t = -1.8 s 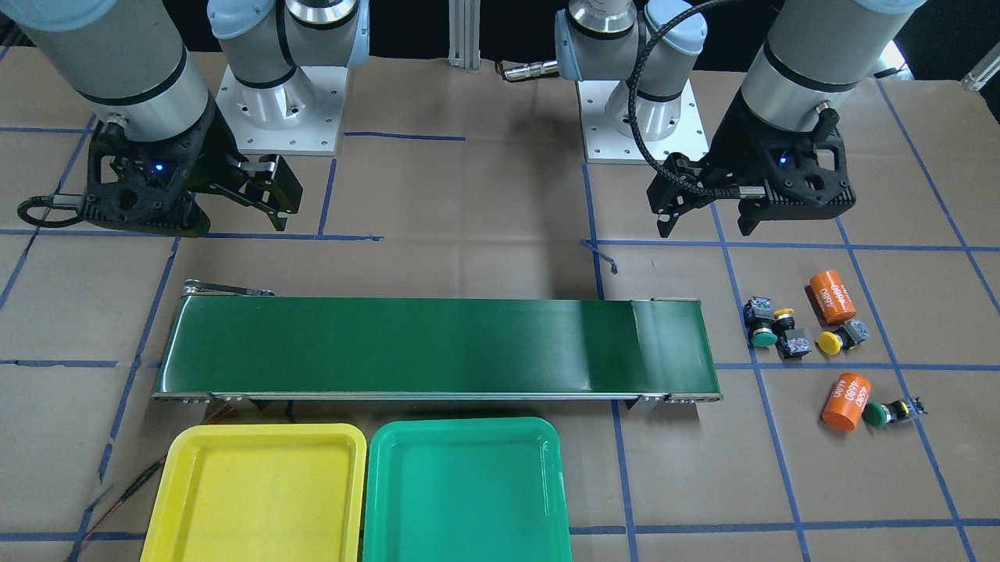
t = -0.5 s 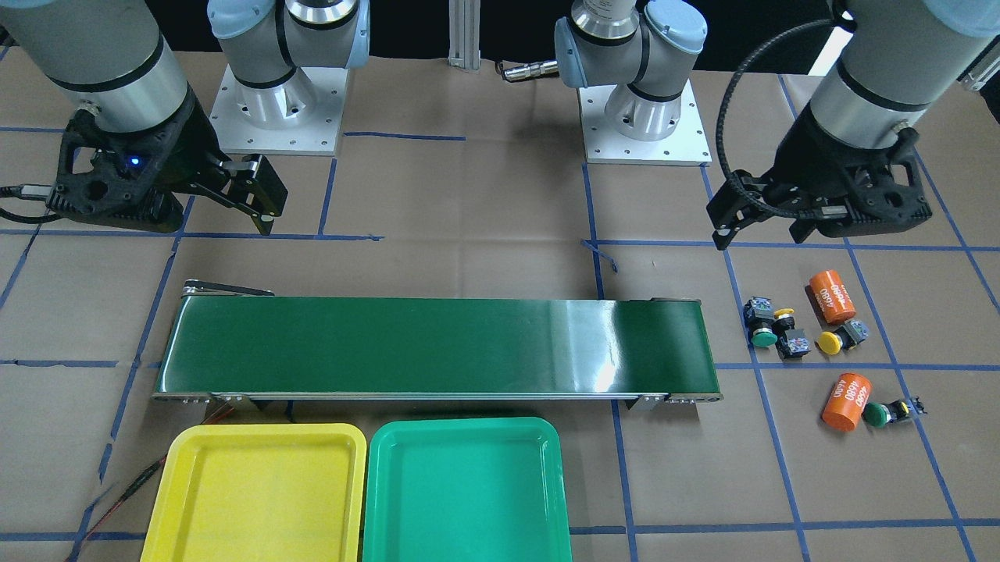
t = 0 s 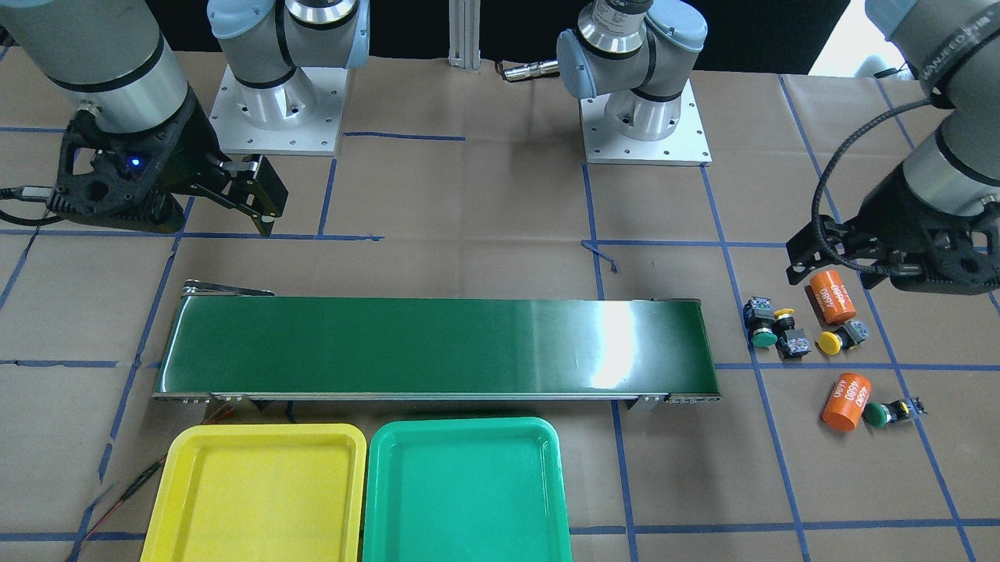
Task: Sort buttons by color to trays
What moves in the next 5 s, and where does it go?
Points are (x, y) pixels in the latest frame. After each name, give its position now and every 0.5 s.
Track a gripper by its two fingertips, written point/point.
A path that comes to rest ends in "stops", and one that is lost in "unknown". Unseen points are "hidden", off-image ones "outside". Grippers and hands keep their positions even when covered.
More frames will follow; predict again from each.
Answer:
green push button: (759, 322) (759, 322) (759, 322) (762, 323) (771, 327) (780, 331) (776, 333) (732, 328) (681, 320) (654, 334) (626, 340)
robot's left gripper: (855, 282)/(787, 278) (849, 316)/(792, 310) (805, 333)/(754, 327) (778, 334)/(732, 327) (772, 339)/(732, 333) (779, 343)/(759, 340) (784, 347)/(763, 342) (725, 337)/(706, 324) (677, 328)/(668, 309) (651, 345)/(647, 326) (643, 359)/(637, 325)

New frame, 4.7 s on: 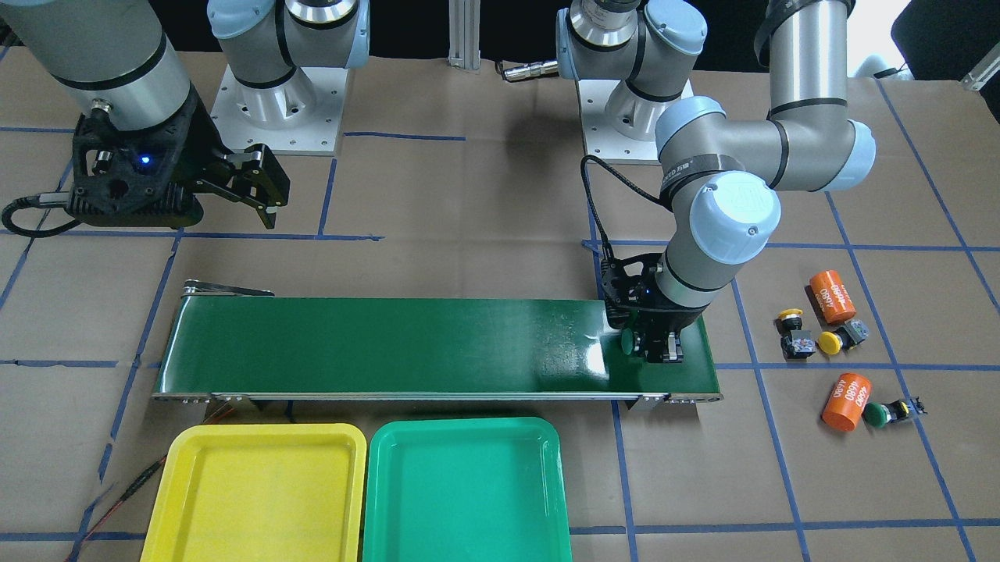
green push button: (644, 340) (614, 340) (584, 340) (552, 340) (519, 340) (486, 340) (452, 340) (418, 339) (383, 339) (351, 338) (320, 338)
robot's left gripper: (643, 351)/(639, 328) (661, 367)/(646, 318) (758, 374)/(717, 324) (831, 354)/(774, 327) (827, 342)/(773, 335) (819, 339)/(770, 337) (809, 344)/(767, 343) (805, 348)/(783, 348) (815, 359)/(790, 350) (784, 381)/(763, 361) (697, 384)/(688, 359)
robot's right gripper: (270, 224)/(185, 223) (276, 221)/(192, 232) (278, 209)/(207, 249) (273, 218)/(235, 279) (290, 254)/(273, 315) (297, 257)/(280, 317) (336, 261)/(324, 320) (378, 290)/(368, 348) (386, 315)/(377, 371) (345, 321)/(335, 371) (322, 332)/(316, 357)

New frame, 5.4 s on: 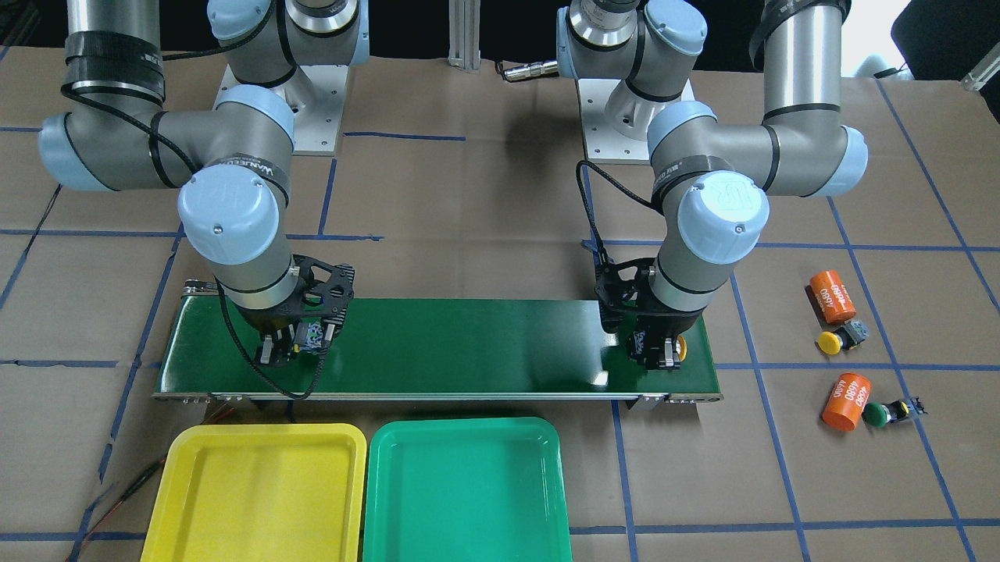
green push button: (297, 337) (344, 409) (391, 480) (426, 531) (434, 538) stops
yellow push button: (661, 347) (629, 345) (597, 343) (565, 342) (532, 342) (501, 342) (471, 342) (439, 341) (406, 341) (368, 342) (318, 350)
orange cylinder: (845, 401) (845, 401) (845, 401) (845, 401) (845, 401) (846, 402) (847, 402) (805, 396) (738, 385) (680, 371) (650, 351)
robot's left gripper: (646, 362)/(642, 338) (639, 355)/(633, 322) (712, 383)/(681, 330) (838, 392)/(787, 348) (897, 403)/(840, 366) (874, 417)/(823, 381) (852, 415)/(822, 392) (852, 412)/(825, 391) (788, 406)/(766, 378) (670, 383)/(660, 352) (631, 342)/(626, 313)
robot's right gripper: (298, 329)/(292, 354) (273, 368)/(263, 396) (348, 479)/(341, 511) (419, 514)/(416, 550) (399, 456)/(390, 531) (326, 327)/(318, 399) (317, 266)/(307, 331) (374, 299)/(365, 361) (396, 321)/(388, 378) (380, 327)/(372, 377) (331, 340)/(327, 365)

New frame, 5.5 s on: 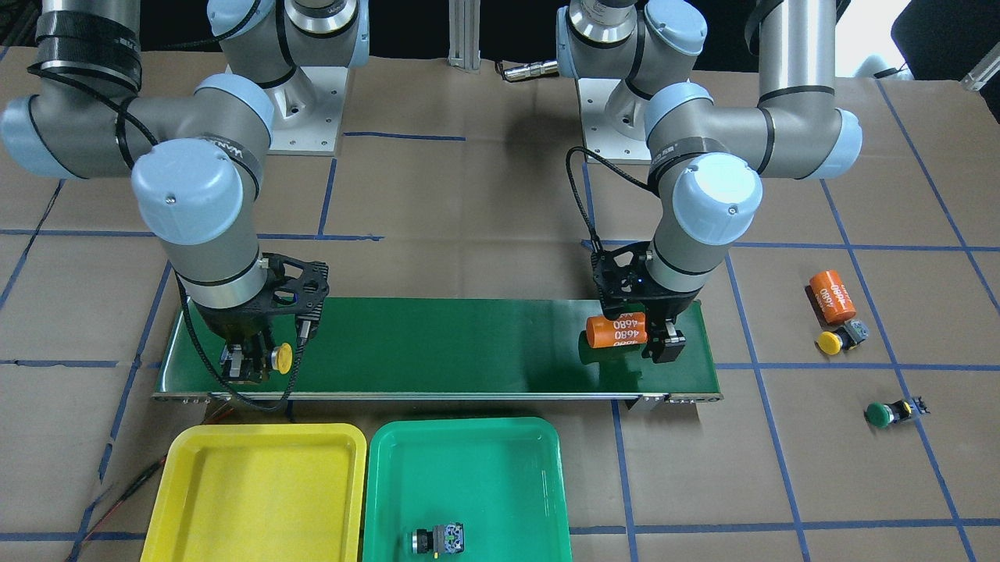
yellow push button: (262, 359) (230, 454) (253, 482) (276, 510) (284, 520) stops
orange cylinder: (617, 329) (586, 340) (555, 338) (524, 335) (489, 334) (452, 334) (414, 334) (377, 334) (340, 334) (305, 333) (270, 333)
green push button: (894, 412) (894, 412) (894, 412) (894, 412) (894, 412) (894, 412) (856, 407) (816, 401) (771, 391) (711, 371) (650, 352)
robot's left gripper: (646, 350)/(634, 307) (763, 373)/(726, 321) (875, 383)/(826, 336) (919, 409)/(877, 358) (933, 435)/(900, 383) (920, 443)/(893, 393) (902, 430)/(891, 408) (883, 414)/(874, 394) (756, 399)/(751, 377) (669, 358)/(667, 338) (660, 357)/(656, 331)
robot's right gripper: (270, 352)/(264, 378) (246, 439)/(238, 471) (278, 501)/(272, 537) (294, 463)/(282, 527) (272, 339)/(257, 413) (274, 246)/(260, 314) (278, 231)/(264, 296) (277, 231)/(264, 296) (276, 239)/(262, 304) stops

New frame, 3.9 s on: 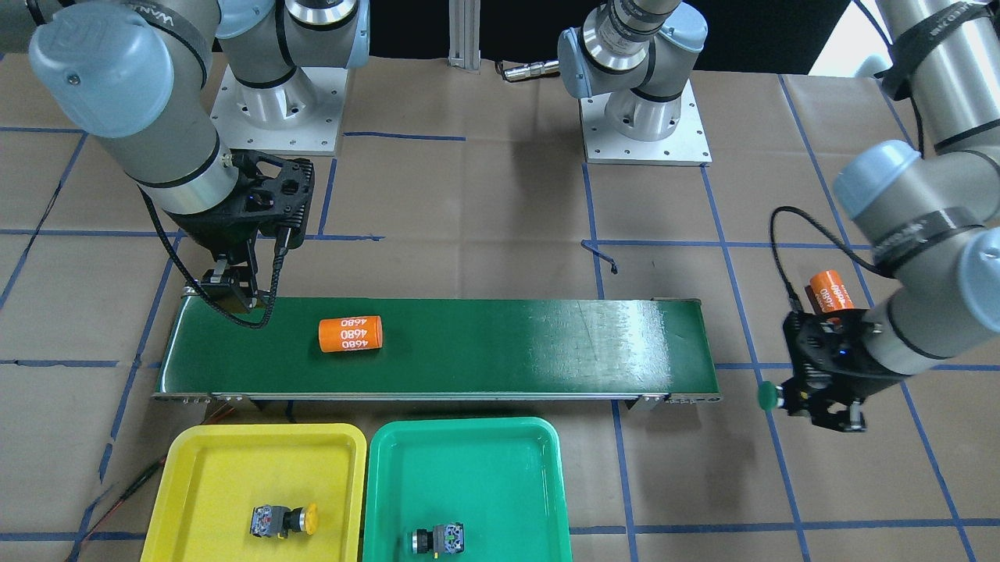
orange cylinder: (350, 334) (315, 333) (279, 333) (244, 332) (209, 332) (173, 331) (121, 349) (100, 356) stops
green push button: (787, 397) (727, 377) (667, 357) (615, 343) (584, 343) (553, 342) (527, 342) (493, 342) (454, 342) (416, 342) (384, 343)
orange cylinder: (831, 297) (831, 297) (831, 297) (831, 297) (831, 297) (831, 297) (831, 297) (838, 297) (848, 298) (852, 303) (816, 317)
robot's left gripper: (795, 409)/(789, 387) (681, 364)/(679, 344) (656, 353)/(654, 333) (698, 372)/(682, 320) (798, 364)/(760, 313) (894, 326)/(840, 292) (876, 311)/(828, 290) (849, 316)/(806, 297) (841, 313)/(817, 303) (862, 314)/(837, 300) (820, 339)/(798, 313)
robot's right gripper: (276, 238)/(262, 303) (276, 239)/(262, 304) (272, 239)/(257, 304) (280, 236)/(267, 301) (285, 238)/(271, 302) (293, 239)/(278, 303) (329, 255)/(319, 317) (352, 266)/(343, 328) (380, 279)/(371, 340) (418, 299)/(410, 356) (406, 314)/(396, 367)

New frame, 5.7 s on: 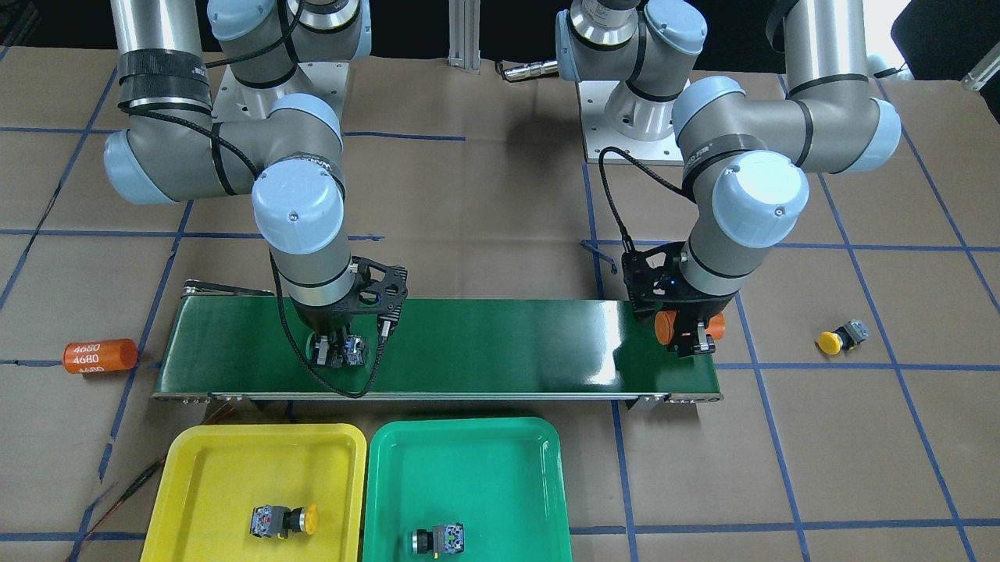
green push button: (337, 348) (310, 361) (316, 441) (374, 493) (451, 508) (466, 502) (479, 495) (489, 490) stops
orange cylinder: (689, 326) (658, 333) (627, 337) (594, 337) (561, 337) (527, 337) (493, 337) (463, 337) (441, 337) (403, 337) (364, 336)
yellow push button: (842, 337) (842, 337) (842, 337) (842, 337) (842, 337) (844, 339) (847, 342) (833, 347) (777, 360) (715, 355) (652, 348)
robot's left gripper: (675, 348)/(667, 318) (655, 354)/(648, 320) (685, 368)/(667, 315) (808, 363)/(769, 316) (873, 353)/(832, 309) (863, 363)/(830, 320) (846, 357)/(830, 335) (833, 363)/(819, 342) (732, 379)/(724, 355) (652, 367)/(647, 343) (643, 363)/(635, 321)
robot's right gripper: (345, 341)/(341, 360) (314, 347)/(308, 367) (316, 425)/(309, 449) (376, 519)/(371, 546) (448, 497)/(442, 529) (404, 423)/(387, 497) (321, 331)/(304, 406) (290, 243)/(277, 310) (293, 247)/(281, 310) (293, 224)/(281, 286) (295, 223)/(282, 287)

